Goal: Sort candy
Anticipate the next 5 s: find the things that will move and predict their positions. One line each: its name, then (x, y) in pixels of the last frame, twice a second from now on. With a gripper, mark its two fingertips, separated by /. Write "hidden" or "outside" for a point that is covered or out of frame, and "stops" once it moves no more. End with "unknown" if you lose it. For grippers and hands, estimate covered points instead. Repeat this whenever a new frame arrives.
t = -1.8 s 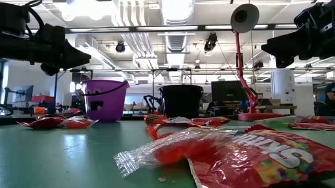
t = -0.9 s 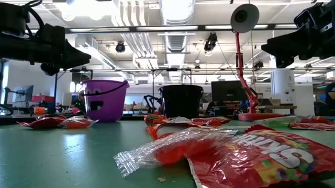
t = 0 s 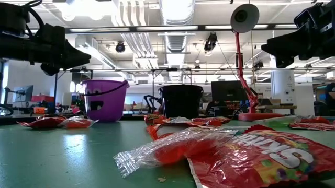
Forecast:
robot's left gripper: (89, 61)/(91, 58) (89, 61)/(91, 58) (89, 61)/(91, 58) (89, 61)/(91, 58) (89, 61)/(91, 58) (89, 61)/(91, 58) (89, 59)/(90, 57) (89, 59)/(90, 56) (89, 60)/(91, 57) (89, 48)/(90, 45) (90, 50)/(92, 46)
robot's right gripper: (267, 52)/(262, 55) (267, 51)/(262, 55) (267, 52)/(262, 56) (267, 52)/(262, 55) (265, 37)/(260, 42) (265, 33)/(260, 39) (259, 38)/(257, 45) stops

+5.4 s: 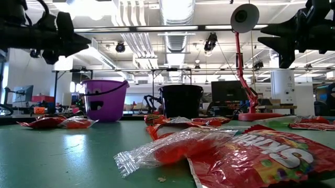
robot's left gripper: (90, 45)/(92, 41) (94, 37)/(96, 33) (94, 22)/(96, 18) (95, 24)/(97, 20) (95, 24)/(97, 20) (93, 27)/(95, 23) (91, 19)/(93, 15) (93, 17)/(93, 12) (88, 26)/(87, 22) stops
robot's right gripper: (258, 39)/(256, 46) (258, 39)/(256, 46) (258, 38)/(256, 45) (256, 46)/(256, 52) (251, 41)/(253, 45) (234, 32)/(237, 36) (246, 55)/(249, 61) (253, 76)/(256, 81) (262, 99)/(263, 101) (272, 119)/(273, 118) (277, 126)/(277, 124)

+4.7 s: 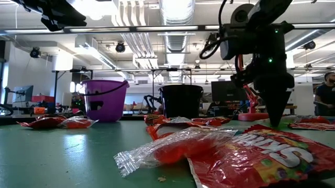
green candy in clear wrapper: (279, 122) (279, 121) (275, 108) (273, 53) (321, 13) hidden hidden hidden hidden hidden hidden
robot's left gripper: (87, 25)/(86, 20) (87, 25)/(86, 20) (87, 25)/(86, 20) (87, 25)/(86, 20) (87, 24)/(87, 20) (87, 24)/(87, 20) (87, 24)/(87, 20) (87, 24)/(87, 20) (87, 25)/(87, 21) (80, 27)/(79, 20) (67, 40)/(66, 35)
robot's right gripper: (276, 125)/(276, 122) (277, 125)/(278, 124) (270, 109)/(270, 109) (267, 54)/(268, 54) outside outside outside outside outside (260, 8)/(268, 19) (238, 24)/(244, 32)

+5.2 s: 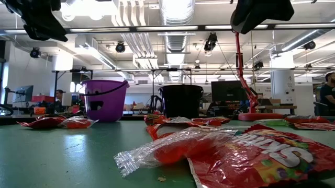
red candy packet: (43, 123) (43, 123) (43, 123) (43, 123) (43, 123) (43, 123) (43, 123) (43, 123) (40, 122) (39, 121) (43, 102)
robot's left gripper: (66, 41)/(66, 36) (55, 68)/(57, 63) (50, 79)/(54, 74) (53, 73)/(54, 68) (64, 69)/(63, 63) (56, 83)/(58, 75) (44, 99)/(54, 93) (43, 112)/(55, 109) (43, 124)/(56, 123) (39, 130)/(45, 131) (47, 115)/(48, 115)

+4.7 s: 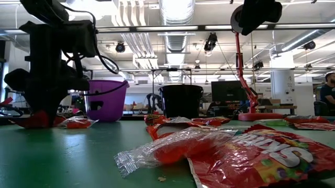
red candy packet: (39, 121) (46, 90) (62, 69) (88, 63) (102, 64) hidden hidden hidden hidden hidden hidden
robot's left gripper: (42, 126)/(44, 126) (47, 99)/(47, 99) (74, 69)/(74, 69) (95, 63)/(95, 63) (102, 70)/(102, 70) (108, 83)/(108, 83) (107, 85)/(109, 85) (105, 79)/(108, 79) (99, 56)/(101, 55) (90, 45)/(92, 44) (71, 56)/(72, 55)
robot's right gripper: (242, 27)/(244, 34) (242, 27)/(244, 34) (241, 28)/(242, 34) (229, 38)/(232, 41) (227, 55)/(231, 55) (230, 59)/(235, 60) (235, 62)/(241, 62) (234, 61)/(238, 61) (204, 50)/(207, 55) (188, 66)/(191, 71) (155, 67)/(158, 73)

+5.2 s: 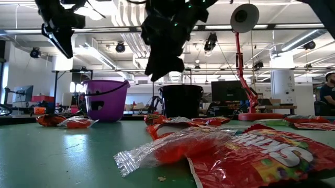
orange Reese's packet: (157, 120) (157, 120) (157, 120) (157, 120) (154, 115) (163, 91) (170, 71) hidden hidden hidden hidden
robot's left gripper: (69, 57)/(71, 56) (78, 44)/(79, 43) (79, 43)/(80, 42) (79, 43)/(80, 42) (79, 43)/(80, 42) (79, 43)/(80, 42) (79, 43)/(80, 42) (79, 43)/(80, 42) (81, 40)/(82, 38) (87, 37)/(86, 31) (107, 41)/(104, 34)
robot's right gripper: (149, 75)/(154, 80) (154, 106)/(160, 108) (156, 110)/(161, 112) (158, 121)/(163, 121) (154, 115)/(155, 115) (152, 72)/(152, 72) (176, 74)/(176, 74) (183, 78)/(185, 78) (184, 69)/(188, 69) (193, 34)/(197, 36) (202, 16)/(207, 18)

